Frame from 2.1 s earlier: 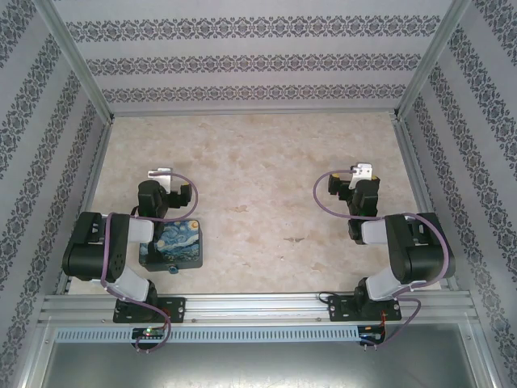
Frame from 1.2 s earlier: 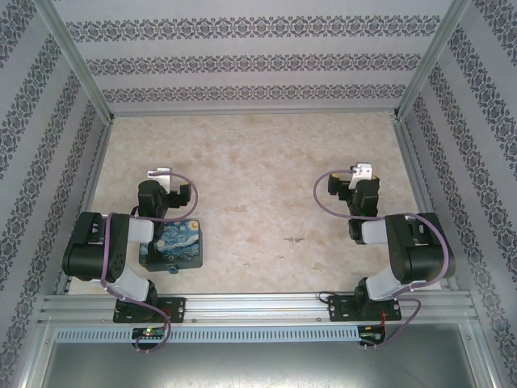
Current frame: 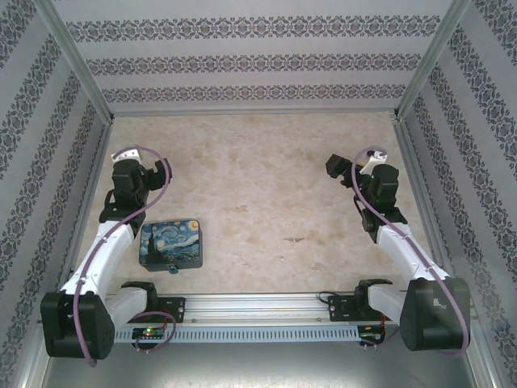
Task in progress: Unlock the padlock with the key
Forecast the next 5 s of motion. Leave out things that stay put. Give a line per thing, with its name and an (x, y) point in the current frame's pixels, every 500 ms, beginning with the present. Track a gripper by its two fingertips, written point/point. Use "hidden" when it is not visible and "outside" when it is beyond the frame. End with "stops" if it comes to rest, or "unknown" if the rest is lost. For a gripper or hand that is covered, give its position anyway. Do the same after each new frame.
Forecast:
Starry Night tin box: (171, 245) (171, 245) (179, 247) (194, 252) (202, 245) (220, 228) (246, 208) (254, 205) stops
small blue padlock: (173, 269) (173, 269) (179, 271) (191, 275) (200, 269) (220, 252) (246, 230) (254, 228) stops
robot's left gripper: (132, 170)/(161, 162) (129, 209)/(153, 191) (144, 230)/(166, 212) (168, 235)/(189, 219) (170, 236)/(192, 220) (187, 226)/(209, 213) (220, 200)/(243, 189) (229, 196)/(252, 186) (213, 178)/(237, 167) (189, 176)/(213, 162) (187, 191)/(211, 178)
robot's right gripper: (332, 156)/(354, 164) (290, 187)/(309, 193) (258, 213)/(277, 215) (232, 241)/(247, 242) (220, 250)/(228, 250) (235, 223)/(242, 226) (266, 196)/(272, 200) (276, 189)/(286, 198) (300, 173)/(322, 187) (316, 178)/(341, 188) (292, 221)/(307, 223)

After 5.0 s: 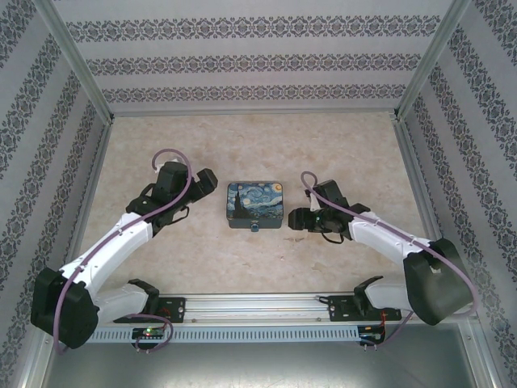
robot's left gripper: (187, 192)/(211, 178) (190, 196)/(213, 183) (190, 197)/(214, 183) (191, 196)/(214, 182) (193, 197)/(216, 183) (193, 197)/(216, 183) (194, 198)/(217, 184) (194, 198)/(217, 184) (196, 198)/(218, 185) (198, 197)/(220, 184) (214, 193)/(232, 179)
robot's right gripper: (291, 221)/(307, 223) (284, 227)/(297, 227) (282, 232)/(296, 232) (280, 242)/(294, 240) (284, 245)/(297, 241) (284, 245)/(295, 241) (287, 245)/(297, 242) (289, 244)/(296, 242) (292, 242)/(293, 242) (289, 230)/(290, 230) (285, 212)/(285, 212)

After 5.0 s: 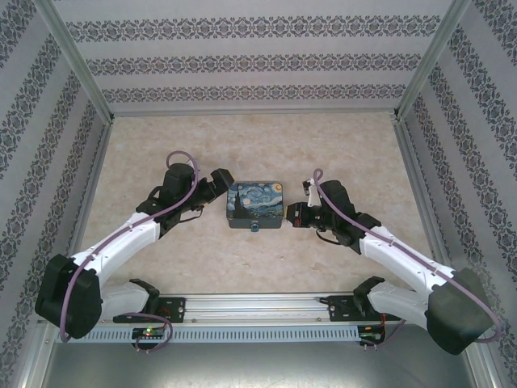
small keys on a ring: hidden (275, 205) (270, 190) (256, 185) (252, 184) (253, 185) (255, 185) (254, 186) (252, 188) (259, 184) (264, 183)
robot's left gripper: (213, 193)/(232, 179) (242, 203)/(254, 186) (252, 195)/(254, 175) (257, 192)/(254, 171) (258, 188)/(254, 169) (257, 186)/(254, 172) (256, 184)/(254, 174) (255, 182)/(254, 179) (247, 181)/(247, 181) (259, 174)/(259, 174) (264, 176)/(264, 176)
robot's right gripper: (285, 212)/(286, 212) (277, 202)/(277, 203) (273, 185)/(274, 185) (260, 177)/(260, 177) (256, 177)/(256, 177) (260, 182)/(261, 182) (263, 181)/(263, 182) (263, 181)/(263, 181) (284, 184)/(292, 192) (277, 190)/(285, 194) (272, 185)/(277, 187)

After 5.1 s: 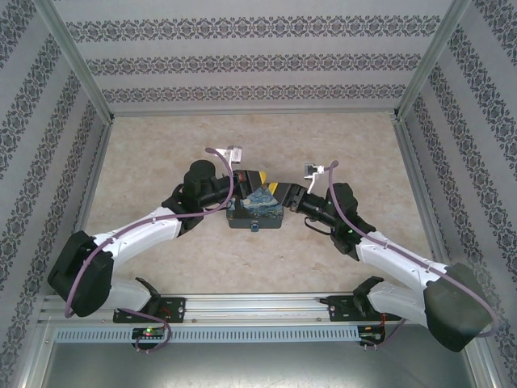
small keys on a ring: (265, 183) (267, 180) (266, 179) (262, 183) (258, 186) (254, 189) (252, 190) (250, 191) (251, 189) (253, 184) (255, 179)
robot's left gripper: (265, 175)/(265, 175) (266, 171)/(266, 171) (267, 171)/(267, 171) (245, 178)/(258, 167) (244, 190)/(257, 174) (249, 190)/(255, 182) (250, 191)/(253, 187) (251, 190)/(252, 189) (251, 190)/(251, 190) (243, 181)/(243, 181) (252, 172)/(252, 172)
robot's right gripper: (270, 186)/(275, 188) (266, 185)/(270, 186) (266, 185)/(266, 185) (270, 190)/(270, 190) (260, 194)/(261, 194) (255, 200)/(255, 200) (254, 199)/(254, 198) (254, 198)/(254, 198) (252, 199)/(268, 189) (269, 187)/(294, 185) (265, 179)/(275, 184)

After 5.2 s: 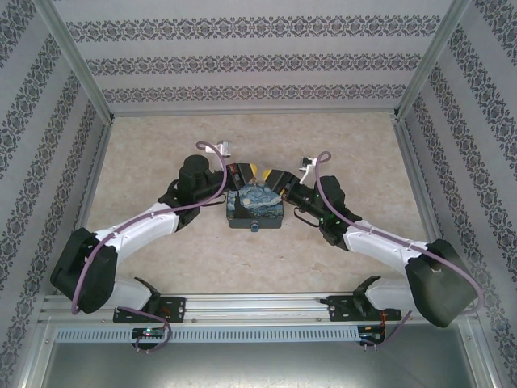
small keys on a ring: (256, 177) (256, 173) (255, 173) (256, 174) (256, 173) (255, 173) (254, 174) (254, 175) (254, 177) (258, 176) (266, 185)
robot's left gripper: (256, 168)/(256, 168) (255, 162)/(255, 162) (254, 161)/(254, 161) (255, 162)/(255, 162) (256, 162)/(256, 162) (255, 162)/(255, 162) (255, 162)/(255, 162) (255, 164)/(255, 164) (255, 166)/(255, 166) (240, 166)/(250, 157) (231, 181)/(246, 173)
robot's right gripper: (264, 173)/(271, 178) (258, 171)/(262, 175) (257, 167)/(258, 170) (256, 166)/(257, 169) (256, 168)/(256, 170) (255, 171)/(255, 173) (254, 173)/(254, 173) (256, 174)/(256, 175) (257, 176)/(257, 176) (261, 176)/(261, 176) (267, 182)/(267, 183)

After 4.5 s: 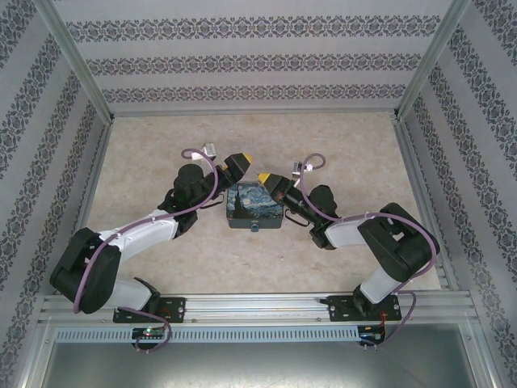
Starry Night tin box: (254, 205) (254, 205) (254, 205) (254, 205) (254, 205) (257, 202) (259, 200) (261, 198) stops
small keys on a ring: (258, 176) (266, 185) (272, 191) (275, 192) (275, 191) (274, 194) (275, 197) stops
robot's left gripper: (241, 166)/(250, 157) (231, 181)/(246, 173) (224, 220)/(242, 218) (232, 232)/(248, 234) (243, 234)/(257, 238) (247, 229)/(261, 234) (254, 223)/(267, 227) (258, 221)/(271, 225) (261, 221)/(273, 224) (262, 220)/(271, 221) (263, 220)/(269, 220)
robot's right gripper: (261, 176)/(261, 176) (267, 182)/(267, 183) (273, 193)/(274, 193) (280, 189)/(280, 190) (278, 188)/(278, 188) (278, 189)/(278, 189) (279, 195)/(280, 196) stops

